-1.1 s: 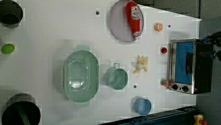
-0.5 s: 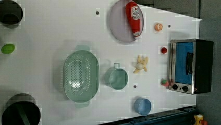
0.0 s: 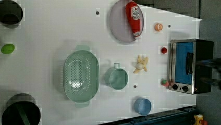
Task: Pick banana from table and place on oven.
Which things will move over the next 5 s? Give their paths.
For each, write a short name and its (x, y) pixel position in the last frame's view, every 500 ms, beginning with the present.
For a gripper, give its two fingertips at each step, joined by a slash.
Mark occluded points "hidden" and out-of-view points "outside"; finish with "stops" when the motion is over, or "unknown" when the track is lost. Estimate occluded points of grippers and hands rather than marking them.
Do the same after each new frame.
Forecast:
peeled toy banana: (141, 64) (141, 64) (141, 64) (141, 65) (143, 66) (155, 70) (192, 64) (216, 62) (218, 66) (214, 70) (206, 71)
black robot gripper: (196, 63)/(200, 79) (159, 65)/(167, 79) (149, 61)/(156, 73) (145, 60)/(150, 68) (143, 61)/(147, 66) (157, 64)/(160, 69) (187, 58)/(191, 64) outside outside outside (209, 64)/(212, 74)

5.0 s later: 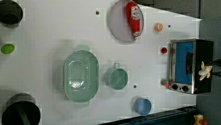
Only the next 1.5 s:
black robot gripper: (209, 64)/(212, 74) outside outside (199, 54)/(207, 70)

